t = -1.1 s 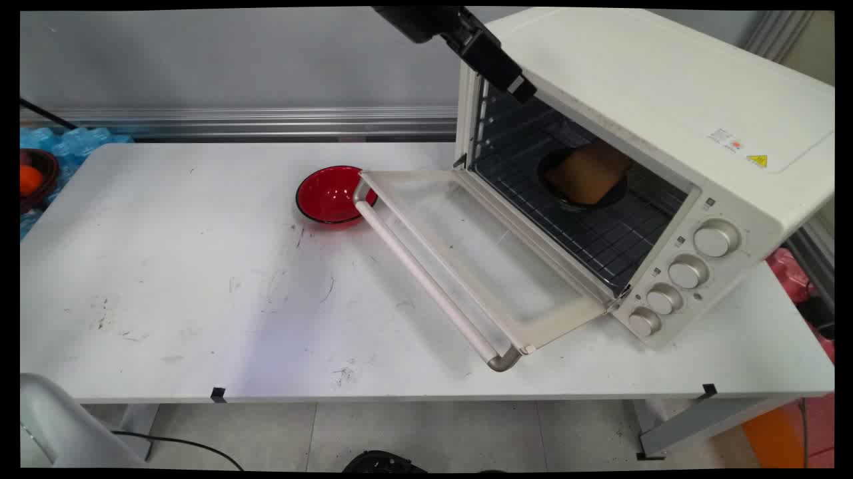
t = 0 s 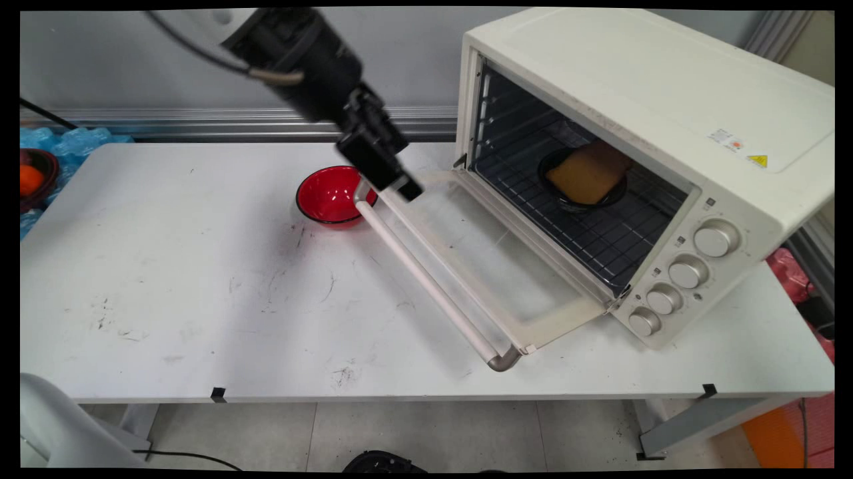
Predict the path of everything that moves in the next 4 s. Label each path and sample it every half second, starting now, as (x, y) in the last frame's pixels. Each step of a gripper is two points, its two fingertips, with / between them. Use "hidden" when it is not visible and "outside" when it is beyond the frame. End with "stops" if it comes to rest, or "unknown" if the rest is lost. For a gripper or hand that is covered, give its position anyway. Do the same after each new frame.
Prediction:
oven door with glass window: (480, 257) (480, 257) (480, 257) (480, 257) (480, 257) (480, 257) (480, 256) (485, 254) (496, 245)
robot gripper: (416, 194)/(403, 145) (359, 238)/(353, 184) (340, 266)/(333, 213) (357, 281)/(348, 233) (375, 295)/(362, 254) (391, 300)/(379, 271) (403, 288)/(399, 281) (417, 282)/(414, 276) (428, 264)/(425, 259)

